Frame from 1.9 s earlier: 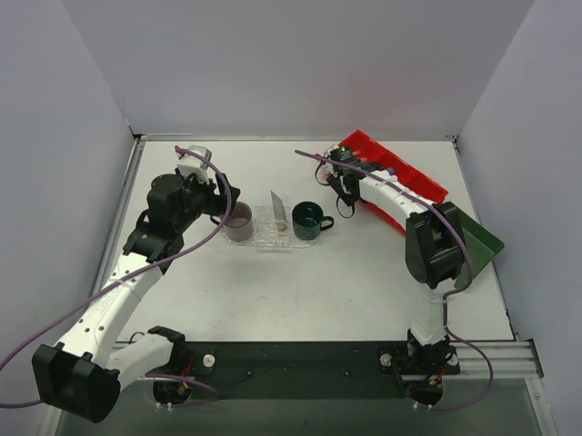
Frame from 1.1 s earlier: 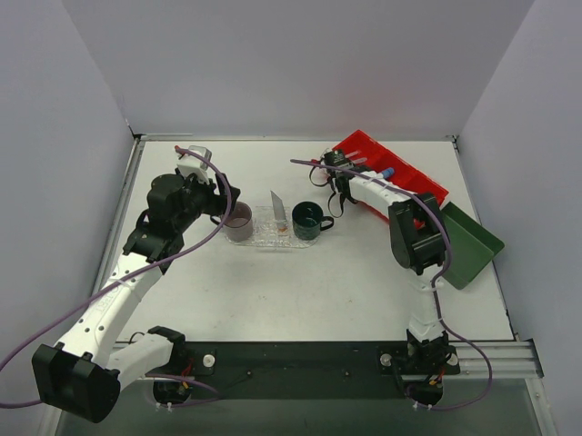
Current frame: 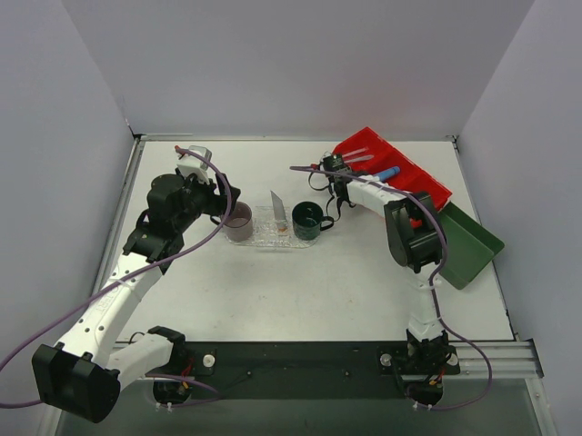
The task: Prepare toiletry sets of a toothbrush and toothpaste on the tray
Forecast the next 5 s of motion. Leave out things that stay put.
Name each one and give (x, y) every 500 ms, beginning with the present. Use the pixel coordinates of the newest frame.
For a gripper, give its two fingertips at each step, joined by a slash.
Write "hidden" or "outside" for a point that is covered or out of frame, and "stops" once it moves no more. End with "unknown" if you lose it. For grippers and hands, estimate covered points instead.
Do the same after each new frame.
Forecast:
robot's right gripper: (365, 189)/(368, 185) (368, 185)/(370, 183) (369, 184)/(370, 182) (370, 185)/(372, 182) (377, 185)/(383, 180) (389, 185)/(398, 177) (381, 188)/(390, 178) (379, 187)/(386, 176) (377, 182)/(382, 171) (376, 178)/(377, 175) (379, 183)/(380, 181)

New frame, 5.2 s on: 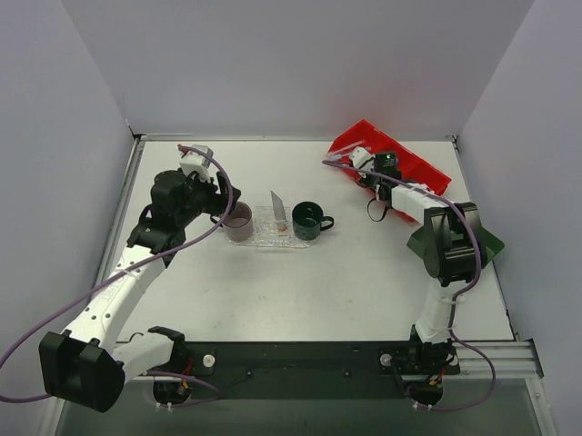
blue toothpaste tube: hidden hidden (377, 170) (377, 170) (377, 170) (378, 170) (379, 169) (380, 166) (382, 156) (370, 173) (359, 201)
robot's left gripper: (217, 187)/(239, 191) (217, 186)/(239, 190) (217, 186)/(239, 190) (217, 186)/(239, 190) (217, 186)/(239, 190) (217, 186)/(239, 190) (217, 186)/(239, 190) (217, 186)/(239, 190) (220, 186)/(242, 191) (255, 198)/(273, 211) (295, 238)/(303, 263)
robot's right gripper: (383, 184)/(385, 182) (380, 172)/(385, 169) (382, 160)/(393, 163) (376, 167)/(385, 173) (376, 168)/(385, 176) (375, 171)/(383, 178) (377, 172)/(381, 176) (382, 165)/(384, 168) (384, 158)/(387, 160) (373, 180)/(375, 182) (368, 211)/(371, 212)

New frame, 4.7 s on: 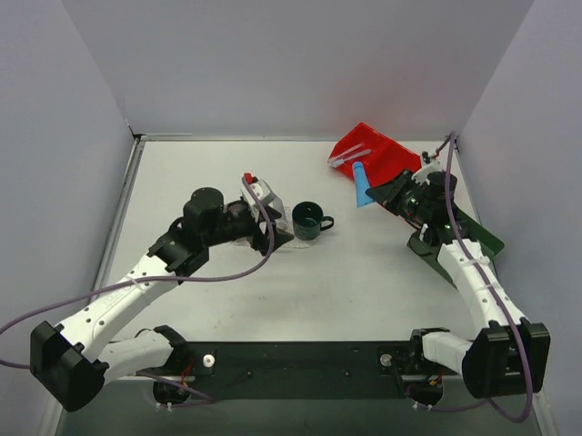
blue toothpaste tube: (362, 185) (357, 215) (352, 244) (349, 254) (350, 260) (336, 264) (320, 269) (313, 278) (308, 282) (310, 278) (312, 276)
robot's left gripper: (281, 215)/(293, 235) (301, 235)/(309, 264) (321, 232)/(326, 262) (340, 234)/(344, 263) (348, 237)/(350, 251) (348, 248)/(349, 255) (330, 267)/(330, 275) (324, 288)/(323, 294) (323, 295)/(321, 301) (325, 276)/(319, 300) (322, 257)/(320, 277)
robot's right gripper: (368, 191)/(370, 193) (367, 227)/(369, 228) (362, 247)/(364, 248) (359, 253)/(361, 255) (354, 257)/(356, 258) (353, 255)/(357, 258) (358, 247)/(367, 250) (331, 263)/(338, 251) (314, 270)/(317, 264) (316, 265)/(318, 262) (319, 265)/(320, 263)

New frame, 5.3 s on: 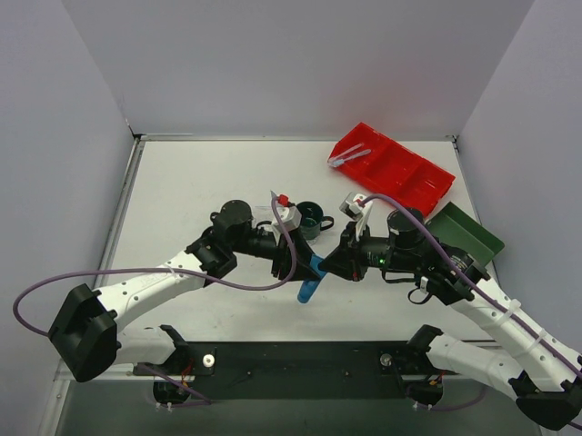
blue toothpaste tube: (312, 278) (316, 284) (315, 289) (314, 288) (306, 268) (295, 251) (294, 251) (295, 254) (295, 258) (288, 249) (277, 229)
robot's left gripper: (323, 265)/(321, 277) (316, 253)/(314, 269) (317, 262)/(314, 273) (318, 269)/(318, 269) (301, 251)/(301, 251) (286, 237)/(286, 237) (285, 238)/(285, 238) (289, 232)/(298, 241) (299, 242)/(300, 243) (274, 220)/(274, 220) (241, 186)/(241, 186)
robot's right gripper: (318, 266)/(320, 264) (322, 271)/(323, 269) (317, 276)/(318, 273) (318, 276)/(320, 273) (310, 274)/(324, 258) (283, 271)/(301, 253) (286, 256)/(292, 251) (290, 258)/(295, 253) (292, 265)/(297, 260) (296, 261)/(318, 242) (333, 259)/(360, 244)

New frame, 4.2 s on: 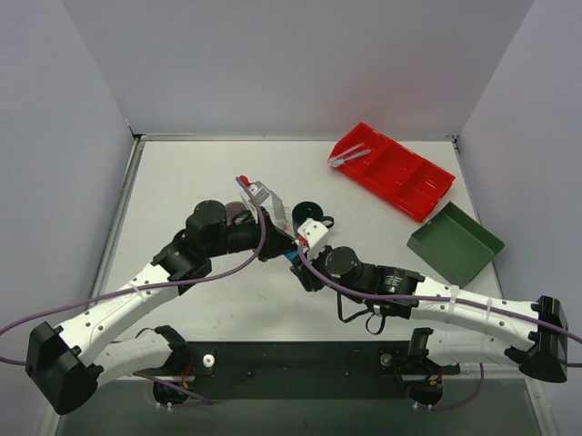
blue toothpaste tube: (295, 260) (283, 240) (272, 219) (260, 199) (264, 196) (265, 197) (265, 200) (264, 200) (264, 202) (264, 206) (264, 210)
robot's left gripper: (299, 243)/(299, 243) (248, 194)/(248, 194) (246, 187)/(246, 187) (258, 181)/(258, 181) (263, 175)/(263, 175) (264, 178)/(264, 178) (264, 180)/(264, 180) (263, 180)/(263, 180) (263, 184)/(263, 184) (263, 188)/(263, 188) (264, 193)/(264, 193)
robot's right gripper: (291, 267)/(301, 257) (316, 254)/(340, 237) (343, 260)/(370, 249) (348, 262)/(376, 252) (349, 262)/(376, 252) stops

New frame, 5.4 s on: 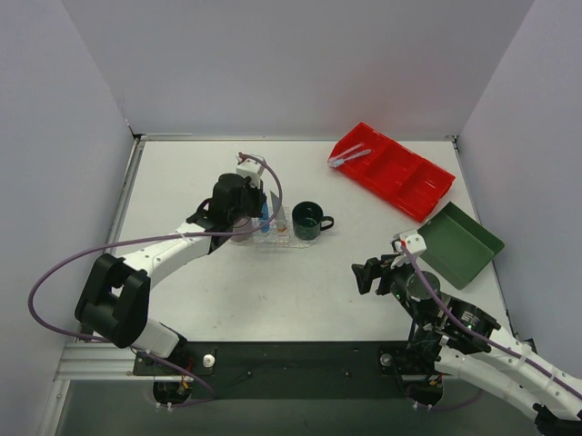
robot's left gripper: (265, 197)/(265, 197) (266, 198)/(266, 198) (266, 198)/(267, 198) (263, 198)/(271, 200) (260, 195)/(273, 200) (245, 183)/(266, 190) (230, 195)/(252, 201) (227, 199)/(249, 206) (229, 200)/(251, 207) (232, 203)/(254, 209) (234, 203)/(254, 209)
robot's right gripper: (352, 265)/(379, 256) (353, 266)/(380, 257) (353, 267)/(380, 257) (354, 267)/(382, 257) (355, 267)/(383, 258) (371, 254)/(405, 246) (368, 208)/(399, 203) (349, 175)/(373, 171) (339, 174)/(357, 170) (330, 163)/(347, 160) (329, 165)/(344, 162)

